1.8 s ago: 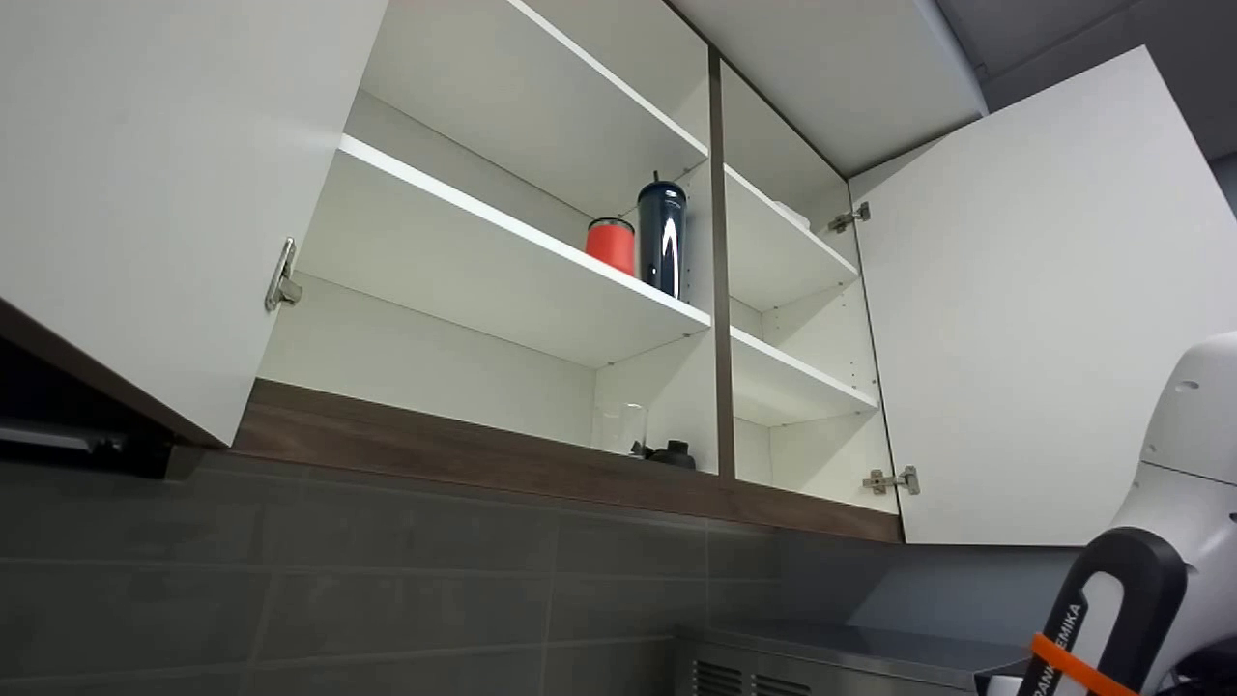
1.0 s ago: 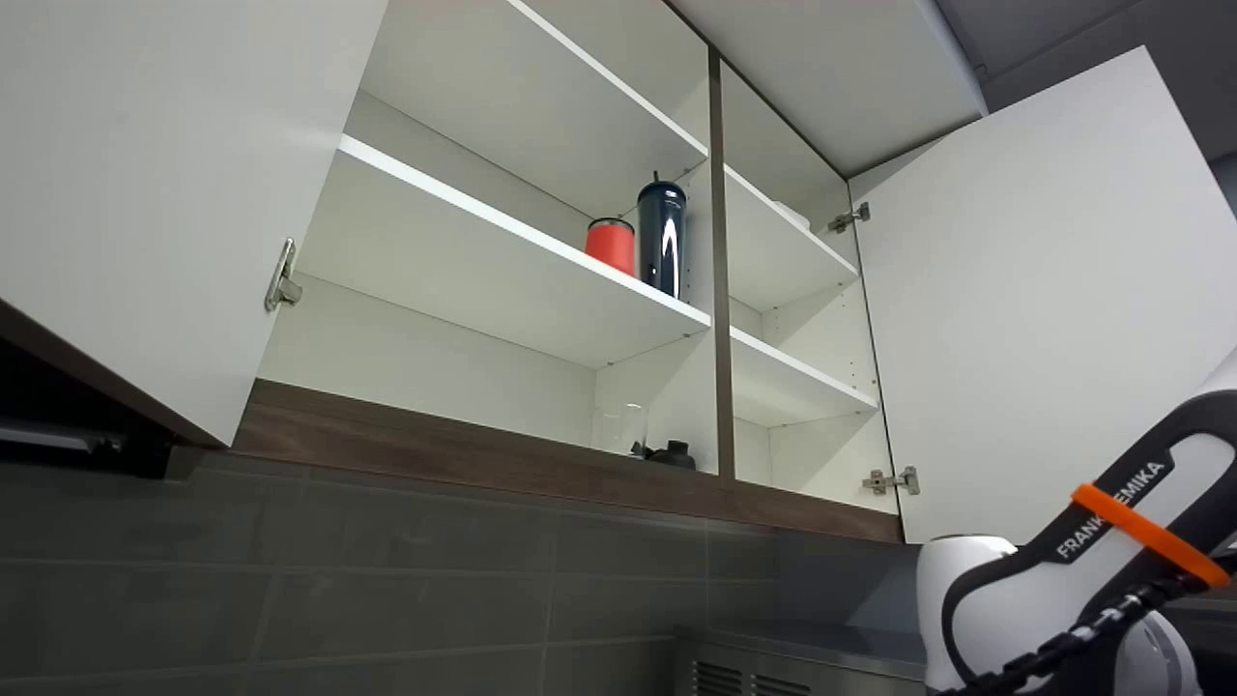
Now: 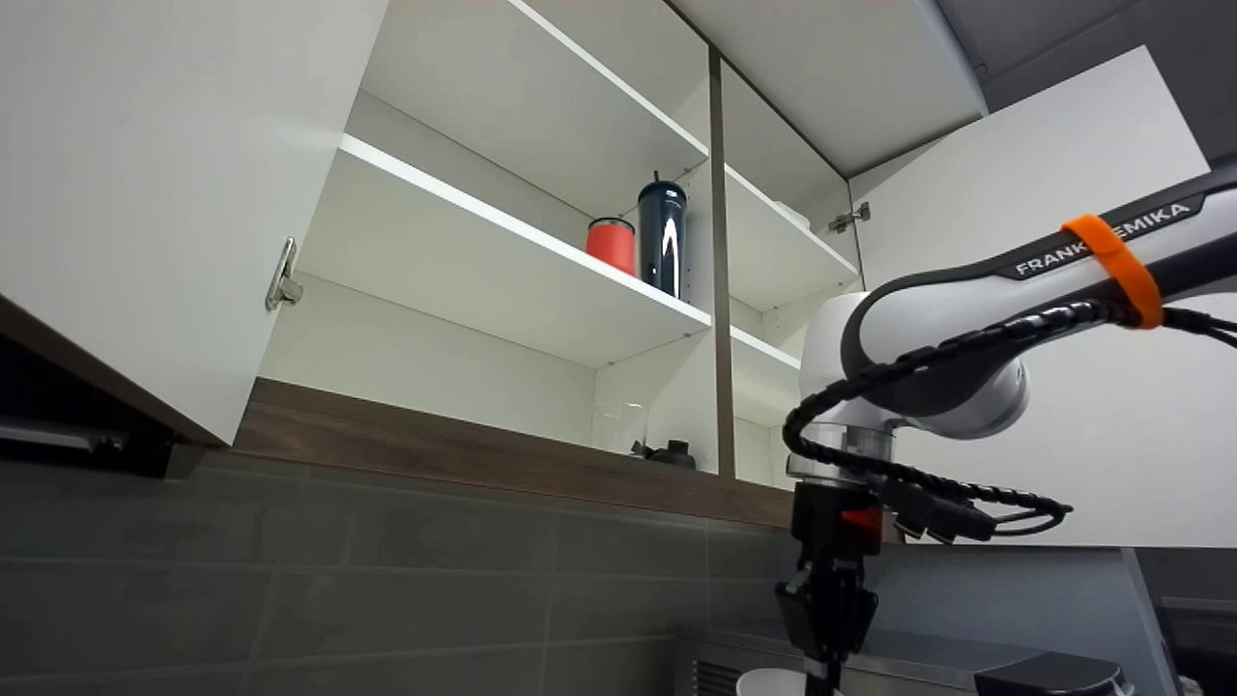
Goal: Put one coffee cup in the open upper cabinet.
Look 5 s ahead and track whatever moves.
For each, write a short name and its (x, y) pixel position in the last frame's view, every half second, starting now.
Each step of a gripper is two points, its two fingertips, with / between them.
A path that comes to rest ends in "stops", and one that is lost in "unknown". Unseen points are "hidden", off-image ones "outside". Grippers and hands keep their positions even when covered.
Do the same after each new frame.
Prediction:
patterned paper coffee cup: (783, 694) (741, 588) (699, 481) (620, 392) hidden hidden hidden hidden hidden hidden hidden
gripper: outside (807, 686)/(805, 687) (743, 458)/(742, 458) (662, 363)/(660, 362) (636, 367)/(612, 354) (704, 413)/(659, 400) (751, 480)/(707, 478) (813, 623)/(772, 649) (827, 667)/outside outside outside

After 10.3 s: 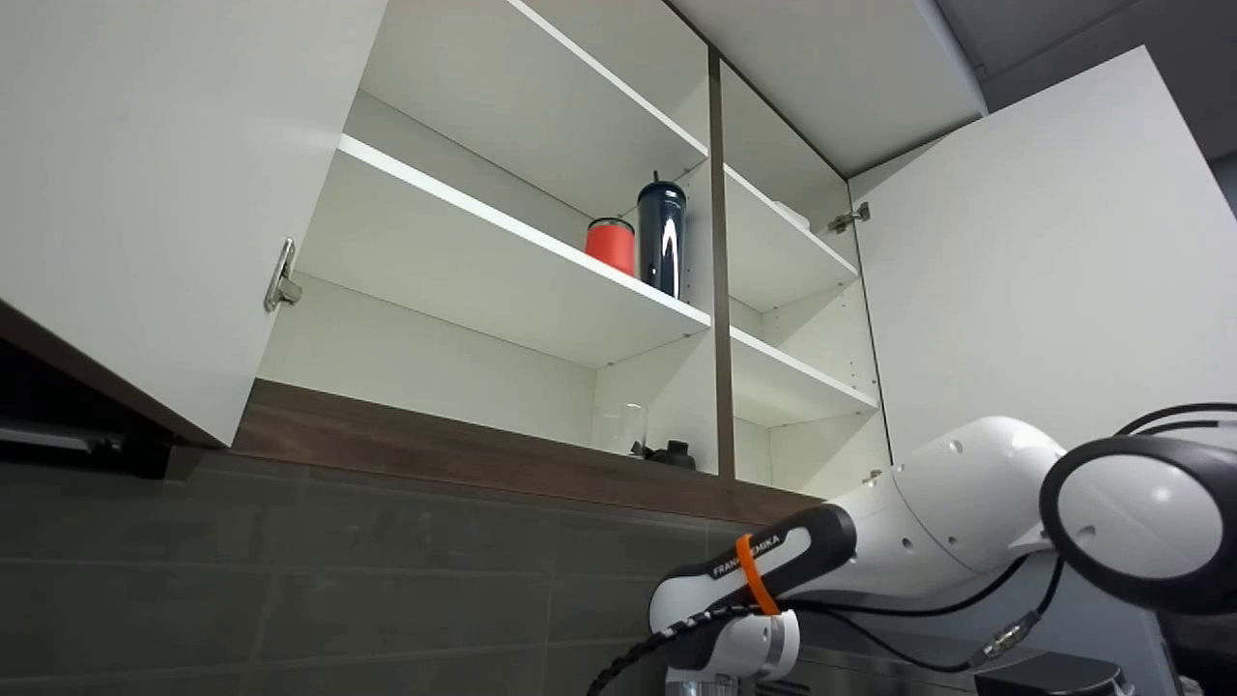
patterned paper coffee cup: hidden hidden hidden hidden hidden (713, 623) (644, 447) (582, 371) (569, 338) (558, 333) (540, 346)
gripper: outside outside outside outside outside (725, 586)/(723, 586) (663, 363)/(661, 363) (591, 302)/(589, 302) (586, 280)/(584, 281) (567, 269)/(566, 270) (543, 288)/(542, 290)

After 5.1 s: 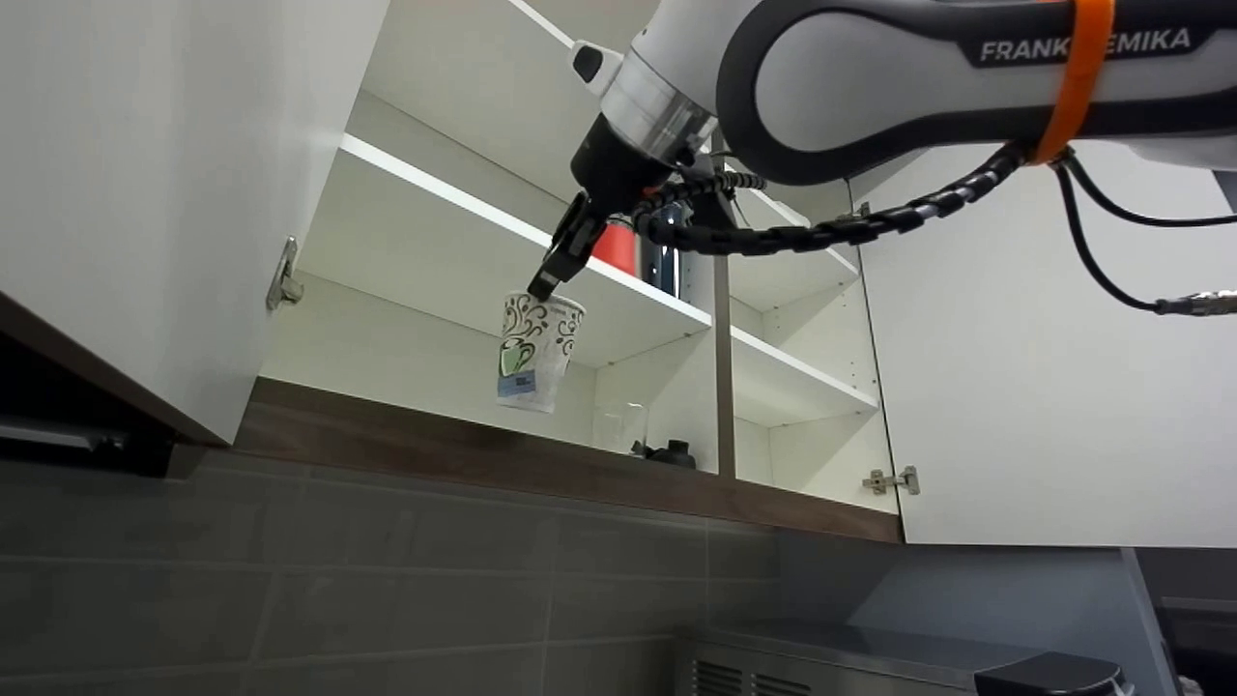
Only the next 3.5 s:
patterned paper coffee cup: (535, 350) (519, 357) (512, 369) (510, 373) (501, 374) (491, 375) stops
gripper: (538, 291)/(537, 292) (519, 297)/(518, 298) (511, 309)/(511, 310) (509, 313)/(509, 314) (496, 316)/(496, 317) (498, 309)/(492, 318) (558, 294)/(535, 311) (613, 302)/(575, 300)

